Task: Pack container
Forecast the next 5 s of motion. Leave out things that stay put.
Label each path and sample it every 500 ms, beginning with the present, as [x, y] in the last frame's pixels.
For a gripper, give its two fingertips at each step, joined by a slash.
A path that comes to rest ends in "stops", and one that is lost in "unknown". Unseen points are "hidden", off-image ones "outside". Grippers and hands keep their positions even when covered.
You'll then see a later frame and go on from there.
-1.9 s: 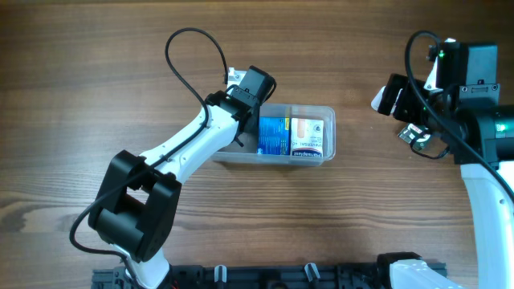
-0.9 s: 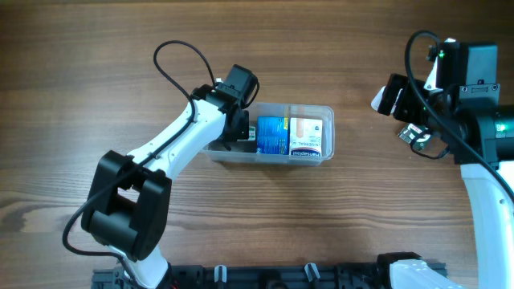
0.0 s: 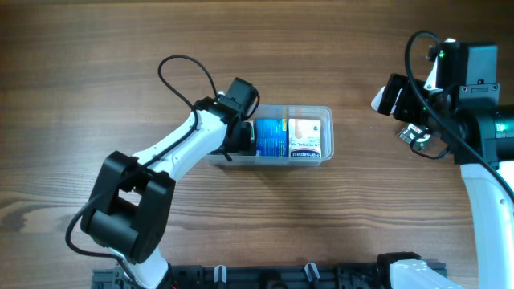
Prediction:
small dark green box with round logo: [417, 134] [417, 134] [417, 134] [417, 134] [417, 134] [417, 134] [419, 137] hidden hidden hidden [222, 143]
robot's left gripper: [232, 144]/[232, 144] [180, 80]/[192, 76] [43, 103]/[78, 68] stops
robot's right gripper: [388, 87]/[437, 101] [388, 87]/[437, 101] [388, 87]/[437, 101] [430, 103]/[482, 114] [426, 119]/[461, 140] [410, 119]/[441, 142] [411, 131]/[429, 144] [407, 108]/[430, 121] [242, 121]/[265, 120] [218, 129]/[240, 126] [214, 137]/[236, 136]

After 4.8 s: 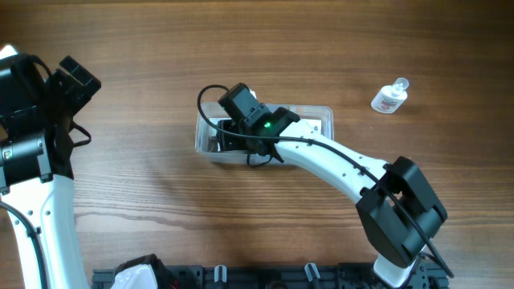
white and green carton: [233, 128] [232, 130] [231, 131] [230, 132] [228, 134] [226, 136] [225, 137] [224, 139] [224, 132] stops
small dark green box with round logo: [222, 142] [221, 144] [220, 145] [219, 146] [218, 150] [216, 153] [218, 153] hidden hidden [217, 145] [217, 145]
robot's right gripper: [220, 136]/[242, 135] [211, 139]/[234, 139] [219, 142]/[224, 142] [222, 147]/[222, 147] [215, 149]/[215, 149] [225, 143]/[225, 143] [226, 148]/[226, 147] [202, 165]/[202, 165] [200, 148]/[200, 148] [255, 91]/[256, 91] [403, 76]/[447, 86]

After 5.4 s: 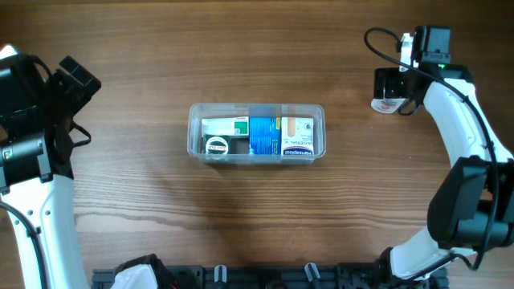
small white bottle: [390, 97] [390, 97] [387, 97] [385, 97] [360, 99] [275, 108] hidden hidden hidden [239, 142] [239, 142]
robot's right gripper: [380, 85]/[420, 84] [369, 101]/[405, 104] [374, 84]/[404, 90] [385, 81]/[393, 83] [376, 70]/[385, 71] [250, 100]/[259, 94] [220, 136]/[226, 127] [216, 142]/[221, 132] [220, 116]/[255, 79] [464, 229]/outside [434, 251]/[484, 221]

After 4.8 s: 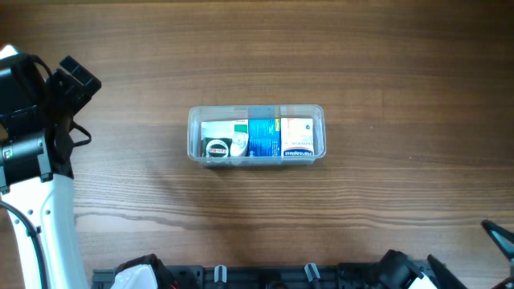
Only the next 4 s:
robot's left gripper: [45, 103]/[80, 68] [45, 103]/[80, 68] [45, 103]/[80, 68] [45, 103]/[80, 68] [45, 103]/[80, 68] [124, 175]/[155, 155] [128, 159]/[163, 149] stops
robot's right gripper: [436, 244]/[488, 213] [445, 228]/[496, 194] [353, 154]/[403, 135] [354, 152]/[398, 142] stops

